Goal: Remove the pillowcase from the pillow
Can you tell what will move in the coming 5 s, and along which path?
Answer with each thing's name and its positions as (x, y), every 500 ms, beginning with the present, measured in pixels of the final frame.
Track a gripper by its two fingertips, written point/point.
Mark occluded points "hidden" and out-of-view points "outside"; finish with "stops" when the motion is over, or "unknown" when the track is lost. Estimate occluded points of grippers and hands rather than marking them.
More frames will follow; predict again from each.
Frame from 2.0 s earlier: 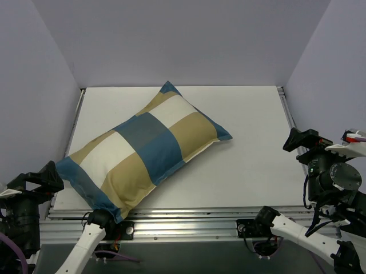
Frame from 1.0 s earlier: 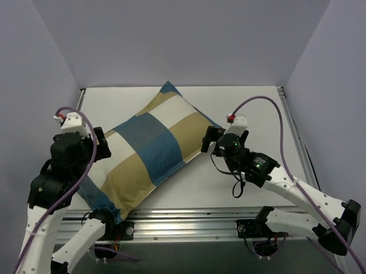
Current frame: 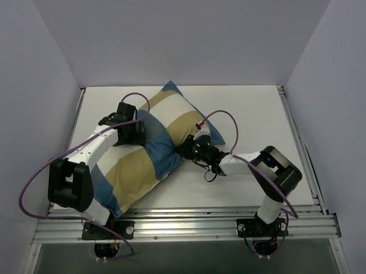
blue, tan and cream checked pillowcase: (145, 151) (188, 142) (206, 142) (180, 159) (169, 161) (178, 140) (178, 150) (180, 151) (198, 134) (214, 134) (207, 161)
robot's left gripper: (123, 144)/(142, 144) (173, 132)/(190, 131) (173, 119)/(189, 117) (111, 158)/(130, 152) (121, 175)/(138, 167) (141, 151)/(157, 143) (137, 128)/(153, 119) (156, 138)/(172, 133) (163, 138)/(179, 133) (194, 133)/(208, 128) (155, 157)/(168, 147)
robot's right gripper: (174, 151)/(175, 151) (218, 127)/(218, 127) (209, 90)/(210, 90) (143, 137)/(144, 137) (153, 133)/(170, 123) (186, 138)/(203, 131) (181, 140)/(197, 134) (209, 135)/(224, 140) (205, 133)/(205, 133) (195, 111)/(195, 111) (183, 136)/(183, 136)

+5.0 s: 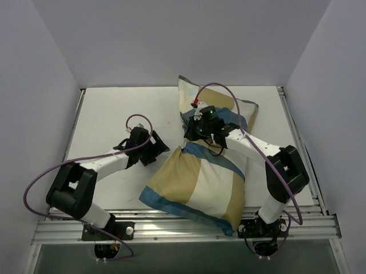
blue, tan and cream checked pillowcase: (208, 161) (201, 166) (201, 166) (191, 159) (177, 154) (176, 155) (174, 155) (173, 161) (168, 165) stops
robot's left gripper: (157, 158)/(170, 148) (135, 136)/(152, 130) (170, 122)/(187, 122) (161, 155)/(176, 151) (148, 155)/(166, 153) (150, 138)/(168, 143) (141, 108)/(160, 107) (132, 152)/(150, 146) (148, 141)/(167, 141) (181, 137)/(201, 139) (182, 140)/(194, 139)
robot's right gripper: (184, 137)/(184, 137) (181, 118)/(200, 115) (226, 140)/(246, 143) (195, 137)/(210, 136) (172, 120)/(186, 117) (196, 119)/(215, 116) (199, 165)/(215, 162) (201, 130)/(216, 131) (197, 123)/(213, 119) (219, 146)/(224, 146) (224, 144)/(224, 144)

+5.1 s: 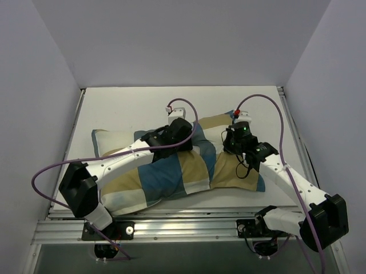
blue, tan and cream checked pillowcase: (170, 165) (170, 165) (170, 166) (177, 164) (167, 168) (158, 171) (157, 171) (157, 171) (155, 172) (160, 170) (161, 170)
white pillow: hidden hidden hidden (178, 164) (168, 167) (159, 170) (158, 170) (158, 170) (156, 171) (160, 169) (160, 170)
robot's left gripper: (179, 143)/(190, 142) (171, 148)/(181, 148) (172, 150)/(182, 148) (173, 150)/(181, 148) (167, 151)/(181, 151) (181, 128)/(200, 137) (181, 140)/(200, 142) (181, 139)/(199, 136) (192, 139)/(193, 139) (182, 147)/(182, 147) (173, 154)/(173, 154)
robot's right gripper: (225, 143)/(225, 143) (220, 142)/(224, 142) (193, 146)/(211, 142) (235, 139)/(246, 143) (218, 139)/(218, 139) (201, 137)/(201, 137) (200, 137)/(200, 137) (199, 138)/(199, 138) (200, 141)/(200, 141) (214, 139)/(214, 139) (215, 141)/(215, 141)

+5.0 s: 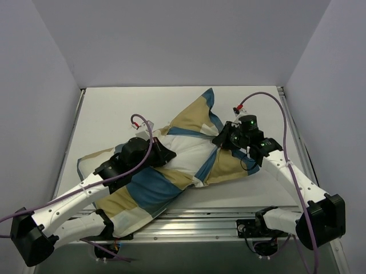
blue, tan and cream checked pillowcase: (161, 170) (161, 171) (157, 173) (153, 175) (154, 175) (158, 175) (161, 177) (163, 181) (164, 182) (168, 184) (167, 185)
white pillow: (160, 170) (160, 170) (157, 172) (155, 173) (156, 174) (159, 174) (161, 176) (163, 180) (164, 181) stops
robot's left gripper: (173, 154)/(173, 154) (174, 156)/(174, 156) (171, 136)/(190, 135) (178, 137)/(197, 136) (182, 142)/(200, 141) (194, 143)/(202, 143) (201, 147)/(201, 147) (202, 150)/(202, 150) (199, 154)/(200, 154) (196, 162)/(197, 163) (177, 164)/(178, 164)
robot's right gripper: (215, 141)/(215, 141) (213, 143)/(214, 143) (211, 142)/(211, 142) (203, 151)/(203, 151) (210, 152)/(210, 152) (213, 151)/(213, 151) (206, 138)/(214, 138) (205, 138)/(209, 137) (211, 134)/(211, 134) (218, 136)/(218, 136) (238, 138)/(238, 138)

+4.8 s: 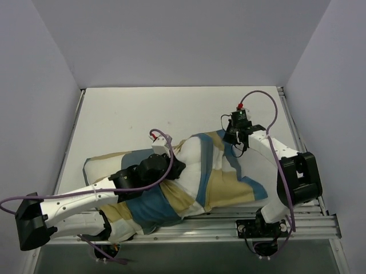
robot's left gripper: (183, 165)/(184, 165) (188, 163)/(188, 163) (193, 160)/(194, 160) (192, 159)/(193, 159) (192, 159)/(192, 159) (181, 161)/(182, 161) (180, 162)/(180, 162) (182, 163)/(182, 163) (179, 157)/(189, 162) (185, 129)/(204, 134) (189, 139)/(208, 140)
robot's right gripper: (225, 139)/(225, 139) (221, 122)/(224, 123) (202, 145)/(208, 144) (213, 142)/(217, 142) (211, 141)/(212, 141) (216, 141)/(216, 141) (212, 147)/(212, 147) (211, 146)/(211, 146) (205, 147)/(205, 147) (206, 140)/(206, 140) (206, 139)/(206, 139)

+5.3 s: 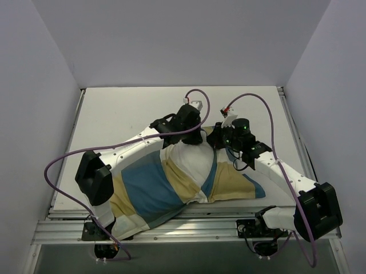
blue, tan and cream checked pillowcase: (162, 183) (163, 181) (164, 179) (164, 181) (165, 182) (164, 183) (167, 181) (166, 175) (161, 172) (159, 173) (157, 173)
white pillow: (163, 180) (163, 180) (162, 179) (163, 180) (164, 181) (164, 181) (166, 176) (165, 168) (161, 164) stops
robot's left gripper: (201, 140)/(201, 140) (193, 144)/(193, 145) (187, 149)/(188, 149) (194, 155)/(194, 155) (202, 159)/(202, 159) (200, 162)/(200, 163) (191, 154)/(191, 154) (188, 115)/(189, 115) (192, 121)/(210, 132) (190, 135)/(201, 140) (195, 138)/(195, 138)
robot's right gripper: (204, 139)/(204, 139) (207, 134)/(207, 134) (205, 138)/(205, 138) (209, 133)/(209, 133) (210, 136)/(210, 136) (208, 141)/(208, 141) (215, 139)/(215, 139) (225, 126)/(230, 127) (223, 141)/(231, 143) (213, 142)/(221, 143) (204, 145)/(213, 145)

